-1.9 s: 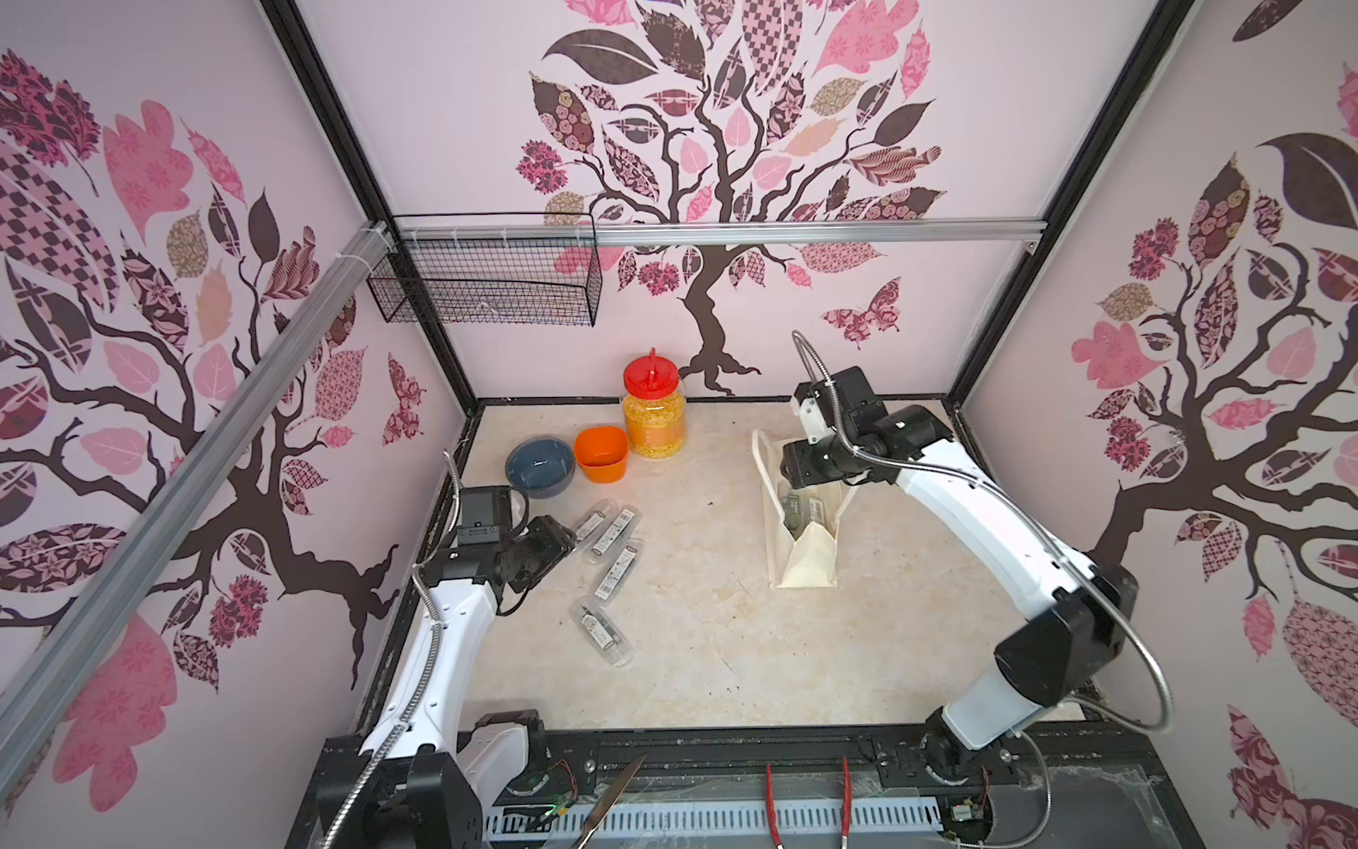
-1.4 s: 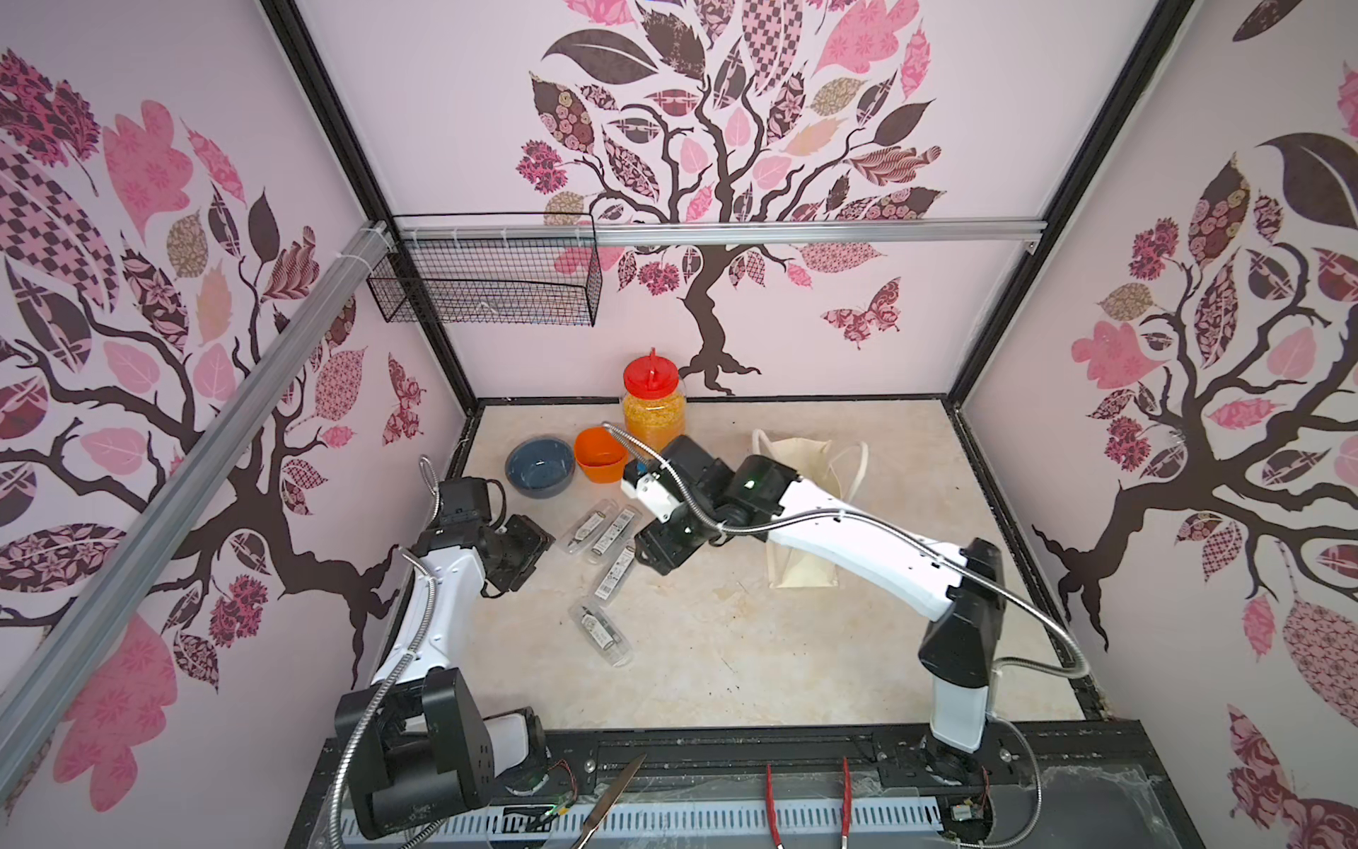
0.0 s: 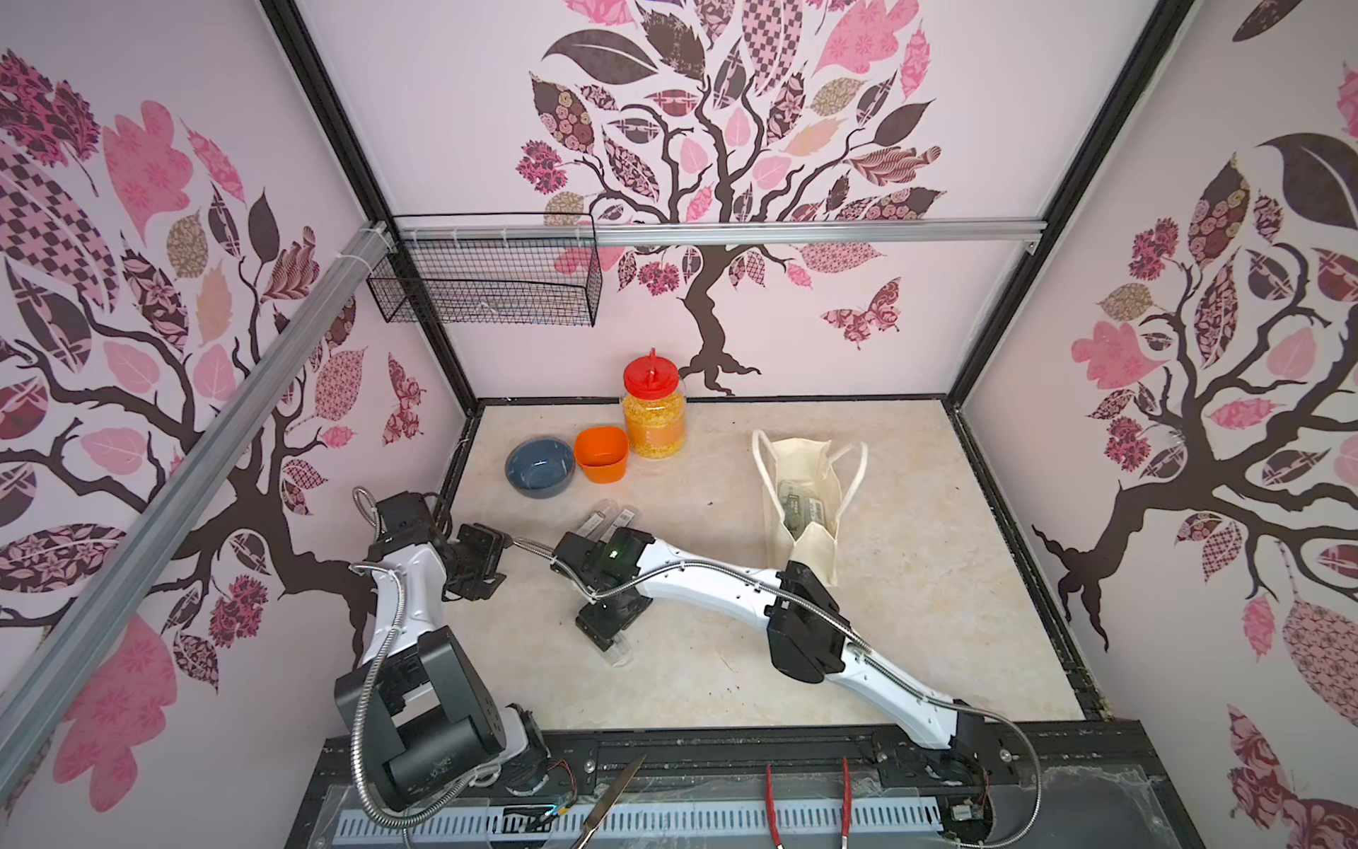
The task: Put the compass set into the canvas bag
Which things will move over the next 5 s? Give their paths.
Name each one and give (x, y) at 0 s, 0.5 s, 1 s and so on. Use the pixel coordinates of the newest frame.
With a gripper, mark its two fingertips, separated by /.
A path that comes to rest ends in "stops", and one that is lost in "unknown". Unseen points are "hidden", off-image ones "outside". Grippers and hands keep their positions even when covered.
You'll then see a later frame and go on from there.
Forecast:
clear compass set case: (601, 630) (605, 630) (611, 630) (613, 630) (618, 624) (628, 612) (674, 506) (763, 424) (799, 450) (808, 499) (808, 519)
robot's left gripper: (504, 574)/(514, 541) (506, 572)/(516, 540) (507, 571)/(517, 539) (510, 572)/(520, 540) (510, 571)/(519, 539) (513, 565)/(522, 534) (528, 549)/(542, 520) (554, 547)/(572, 522) (554, 550)/(572, 525) stops
robot's right gripper: (597, 643)/(624, 616) (593, 651)/(619, 620) (596, 645)/(619, 617) (596, 648)/(620, 619) (600, 643)/(617, 622) (620, 641)/(635, 619) (658, 524)/(679, 510) (746, 421)/(771, 416) (794, 468)/(819, 465) (797, 492)/(822, 489) (796, 519)/(820, 517)

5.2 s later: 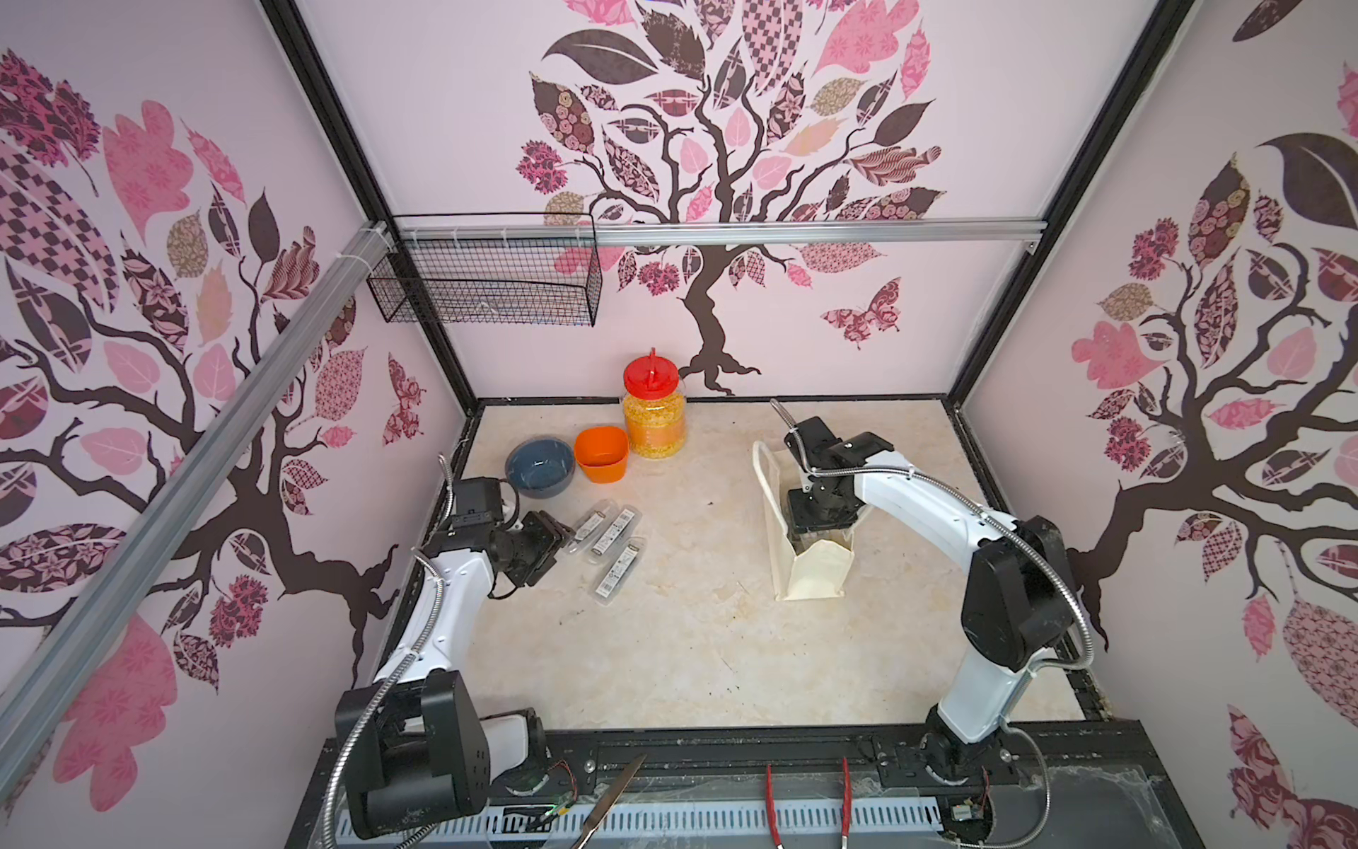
clear compass set case: (615, 571) (615, 571) (615, 571) (615, 571) (615, 571) (631, 569) (640, 568) stops
robot's left gripper: (555, 558)/(573, 533) (555, 561)/(574, 536) (553, 569)/(574, 546) (575, 582)/(603, 565) (585, 590)/(613, 576) (612, 591)/(637, 576) (625, 575)/(648, 559) (548, 547)/(566, 522) (544, 563)/(564, 539) (546, 572)/(566, 548) (548, 575)/(568, 550)
robot's right gripper: (795, 528)/(821, 525) (789, 531)/(819, 528) (773, 457)/(812, 453) (685, 493)/(724, 477) (678, 535)/(717, 521) (675, 537)/(714, 525) (683, 527)/(723, 515) (650, 546)/(687, 532) (626, 574)/(662, 557) stops

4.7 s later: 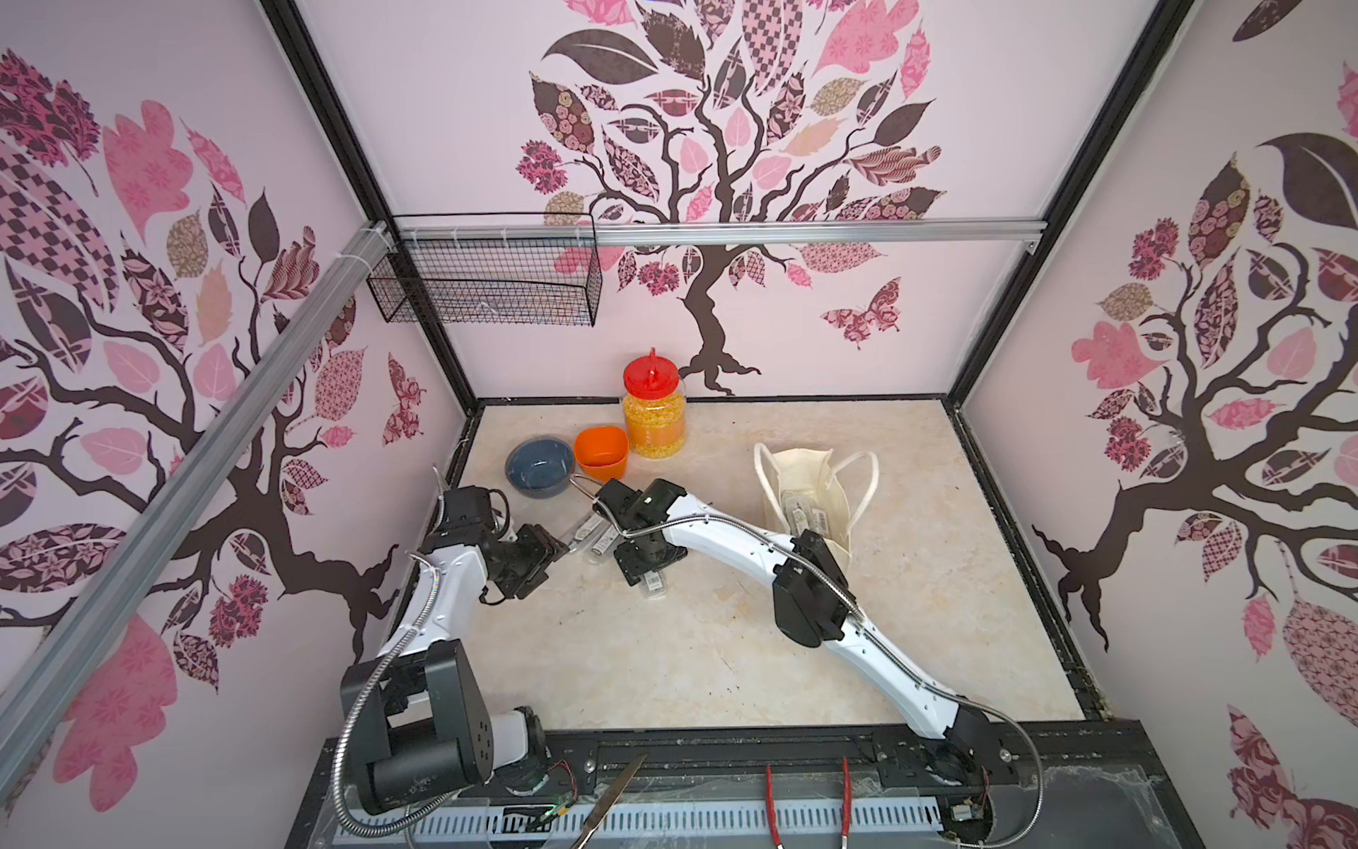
clear compass set case: (647, 565) (649, 562) (656, 562) (666, 478) (765, 413) (782, 460) (799, 506) stops
robot's left gripper: (547, 574)/(567, 550) (549, 574)/(568, 550) (549, 574)/(569, 550) (549, 574)/(569, 550) (563, 576)/(585, 554) (560, 577)/(584, 556) (556, 576)/(581, 556) (553, 557)/(578, 538) (576, 539)/(601, 525) (590, 540)/(616, 529) (597, 533)/(626, 531)
robot's right gripper: (633, 577)/(665, 559) (638, 574)/(661, 560) (647, 574)/(668, 561) (652, 487)/(678, 478) (760, 408)/(790, 404) (789, 480)/(818, 477) (791, 469)/(822, 467) (684, 443)/(720, 431) (650, 509)/(688, 496) (663, 515)/(710, 509) (665, 512)/(712, 502)

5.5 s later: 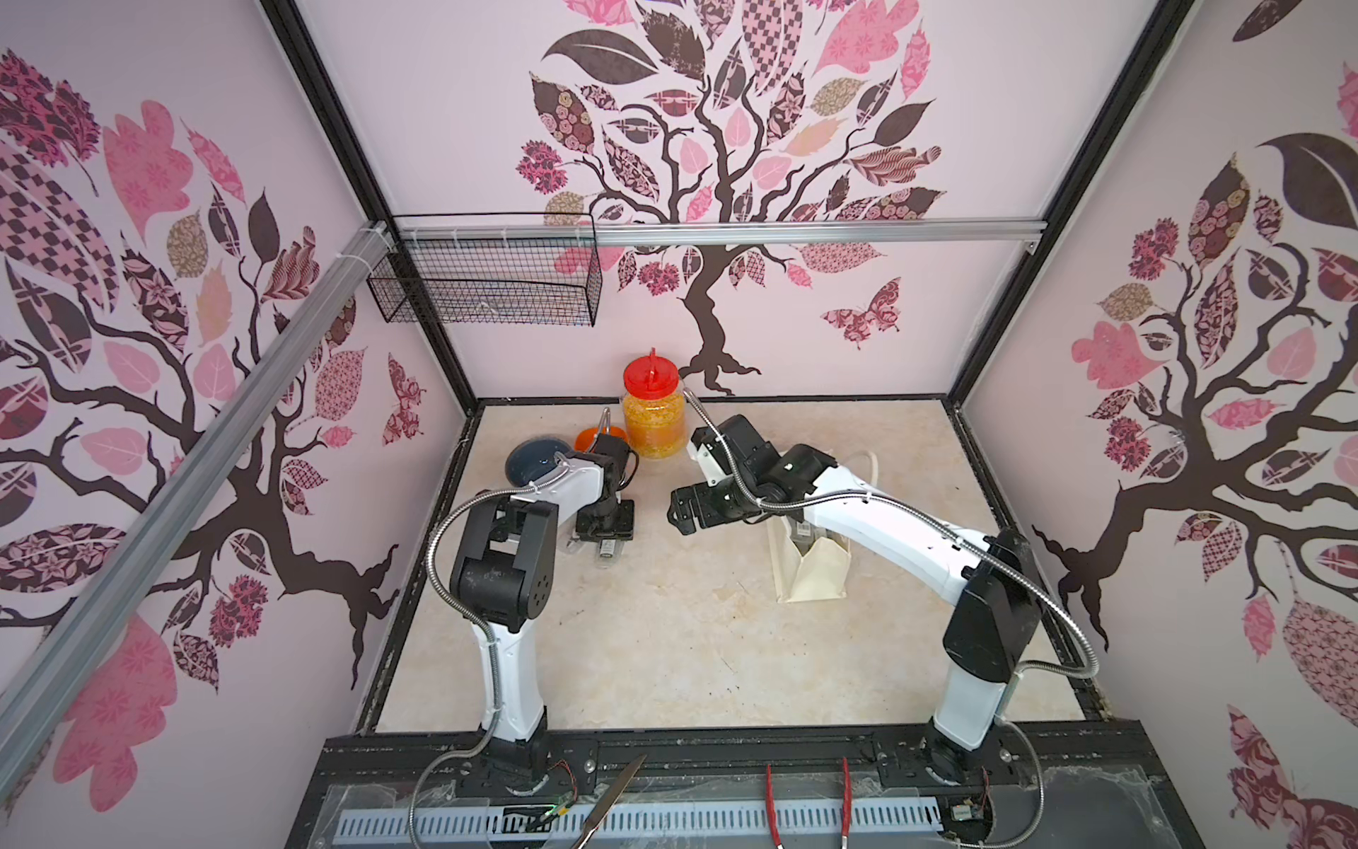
clear compass set case: (609, 531) (609, 531) (606, 532) (605, 531) (603, 520) (610, 489) (704, 435) (789, 441) (816, 469) (810, 497) (808, 507)
robot's left gripper: (600, 539)/(624, 539) (599, 539)/(626, 539) (594, 552)/(621, 551) (597, 554)/(619, 553) (596, 547)/(617, 546) (603, 517)/(625, 514) (669, 433)/(693, 430) (790, 481)/(815, 482) (806, 495)/(830, 494) (799, 507)/(822, 506) (795, 519)/(817, 517)
robot's right gripper: (669, 519)/(715, 507) (673, 525)/(719, 514) (676, 523)/(722, 511) (675, 524)/(721, 512) (675, 519)/(722, 507) (687, 476)/(734, 464) (805, 399)/(857, 402) (832, 431)/(887, 439) (910, 426)/(968, 447) (894, 432)/(949, 450) (881, 436)/(934, 452)

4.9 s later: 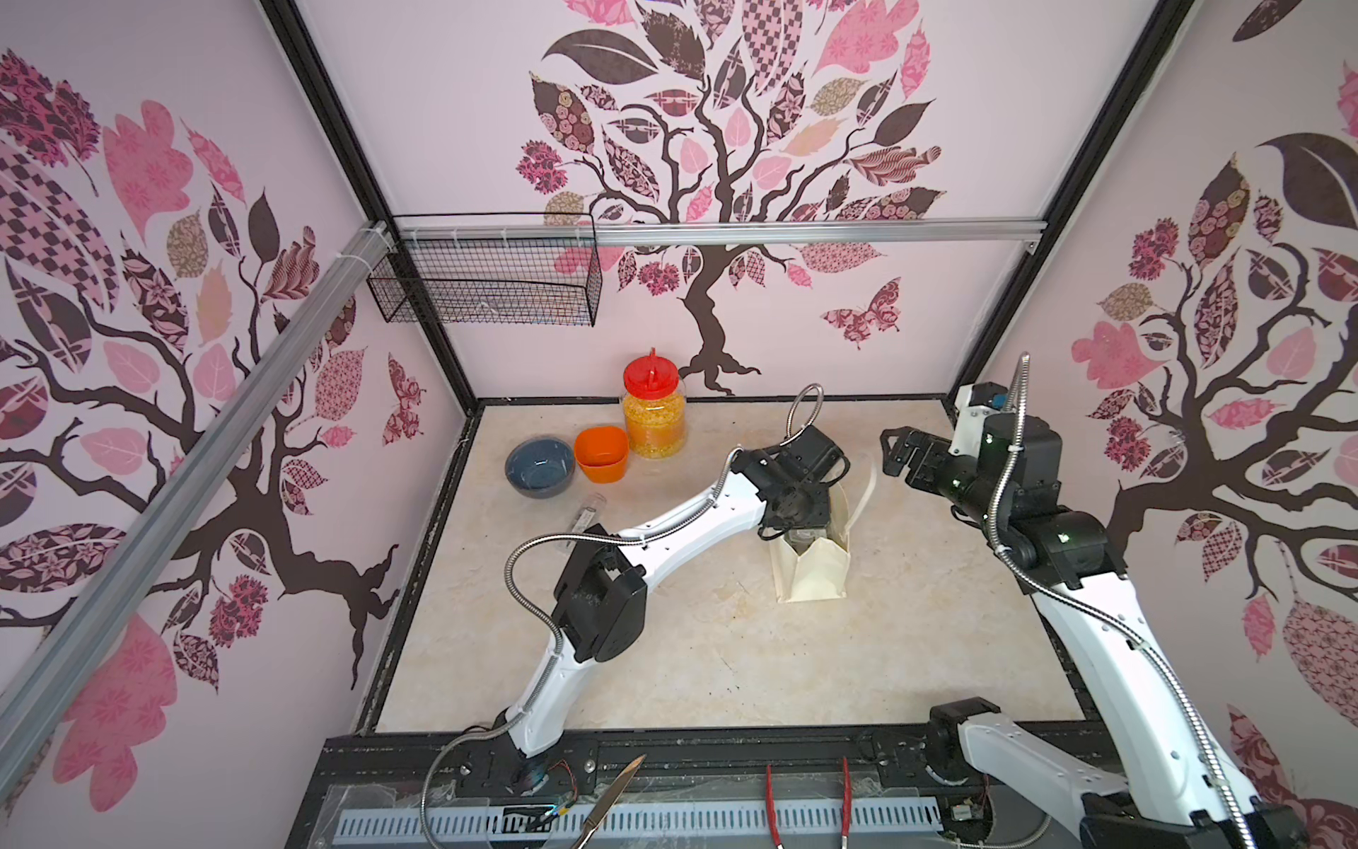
clear compass set case: (581, 524) (581, 524) (581, 524) (581, 524) (581, 524) (581, 524) (580, 524) (580, 524) (583, 524) (603, 522) (654, 486)
robot's left gripper: (795, 515)/(818, 513) (791, 530)/(816, 528) (800, 502)/(837, 503) (706, 430)/(746, 432) (552, 489)/(589, 483) (549, 531)/(585, 526) (557, 530)/(592, 526) (566, 532)/(596, 529) (572, 531)/(598, 528) (595, 529)/(617, 528) (625, 509)/(648, 507)
robot's right gripper: (883, 435)/(936, 451) (878, 438)/(931, 454) (873, 440)/(924, 454) (862, 422)/(912, 432) (758, 450)/(806, 441) (751, 459)/(797, 447) (747, 468)/(792, 455) (746, 468)/(790, 454) (746, 470)/(790, 457) (745, 470)/(790, 457) (768, 454)/(817, 442)

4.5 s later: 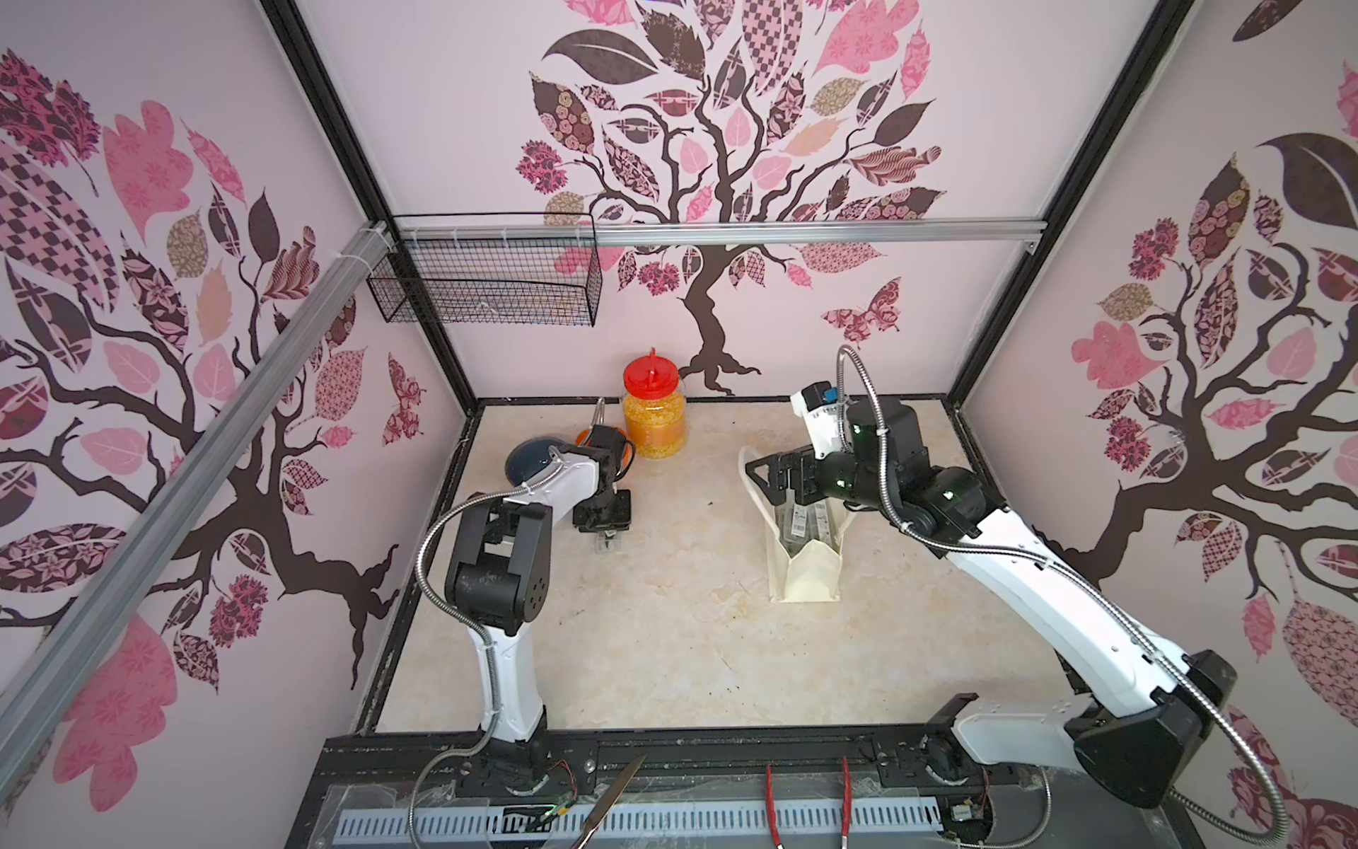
clear compass set case: (605, 522) (657, 483) (731, 464) (792, 481) (802, 507) (802, 517) stops
robot's left gripper: (597, 528)/(619, 527) (628, 507)/(651, 505) (720, 435)/(746, 436) (787, 482)/(812, 486) (793, 502)/(817, 507) (792, 517)/(818, 522) (795, 497)/(831, 505) (680, 414)/(722, 418) (499, 481)/(556, 470) (493, 526)/(544, 511) (507, 515)/(556, 503)
robot's right gripper: (746, 470)/(790, 457) (773, 451)/(823, 440) (823, 428)/(882, 424) (874, 419)/(939, 423) (880, 422)/(945, 426) (872, 432)/(936, 435) (860, 433)/(924, 434) (883, 398)/(948, 404) (912, 487)/(966, 504) (895, 517)/(945, 531) (868, 506)/(916, 511)

